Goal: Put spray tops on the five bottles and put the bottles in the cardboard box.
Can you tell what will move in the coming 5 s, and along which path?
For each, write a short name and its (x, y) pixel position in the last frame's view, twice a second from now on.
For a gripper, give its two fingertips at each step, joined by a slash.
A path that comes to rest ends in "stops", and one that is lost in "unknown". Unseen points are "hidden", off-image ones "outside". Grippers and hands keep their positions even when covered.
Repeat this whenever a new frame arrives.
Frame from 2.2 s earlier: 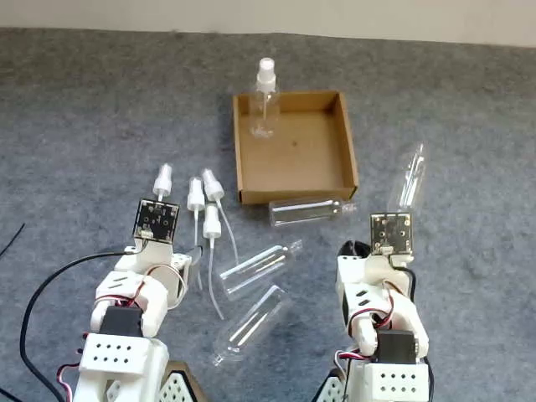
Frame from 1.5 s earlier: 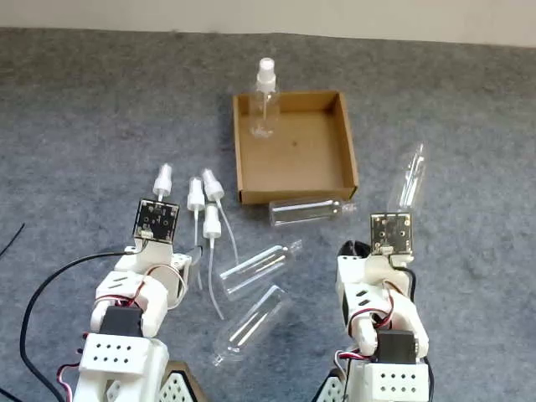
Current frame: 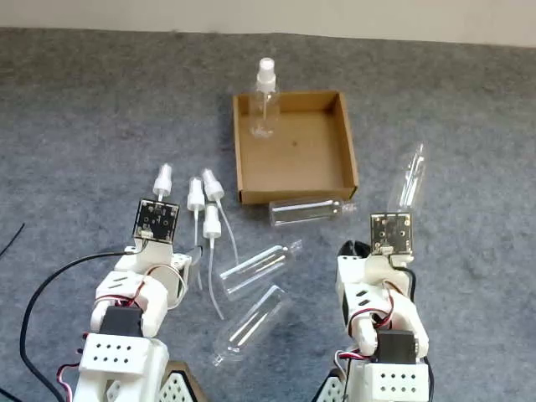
clear plastic bottle: (408, 179) (408, 179) (408, 179) (408, 179) (408, 179) (408, 179) (408, 179) (408, 179) (416, 181) (451, 201) hidden
right gripper: (348, 242)/(358, 242) (348, 242)/(358, 242) (348, 242)/(358, 242) (347, 246)/(356, 246) (356, 242)/(365, 243) (382, 222)/(394, 223) (401, 195)/(422, 198) (412, 169)/(444, 174) (406, 174)/(435, 180) (429, 189)/(461, 198) (411, 237)/(441, 247)

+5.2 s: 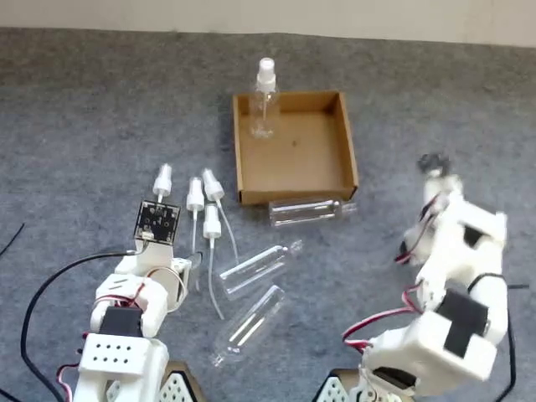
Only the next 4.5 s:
clear plastic bottle: hidden hidden hidden hidden (416, 266) hidden hidden hidden hidden (308, 223)
white spray top with tube: (159, 208) (159, 208) (159, 208) (159, 208) (156, 207) (155, 207) (155, 207) (156, 207) (110, 172) hidden
white spray top with tube: (195, 221) (195, 221) (195, 221) (195, 221) (178, 218) stops
left gripper: (170, 265)/(183, 265) (170, 265)/(183, 265) (170, 265)/(183, 265) (170, 265)/(183, 265) (108, 245)/(125, 250) (97, 200)/(121, 210) (118, 180)/(142, 189) (151, 178)/(170, 184) (112, 143)/(126, 149) (107, 174)/(123, 180)
right gripper: (404, 255)/(434, 266) (406, 263)/(435, 274) (407, 257)/(436, 268) (404, 254)/(434, 266) (396, 255)/(424, 265) (364, 262)/(390, 258) (350, 267)/(374, 256) (350, 269)/(374, 257) (335, 256)/(358, 244) (290, 217)/(315, 206)

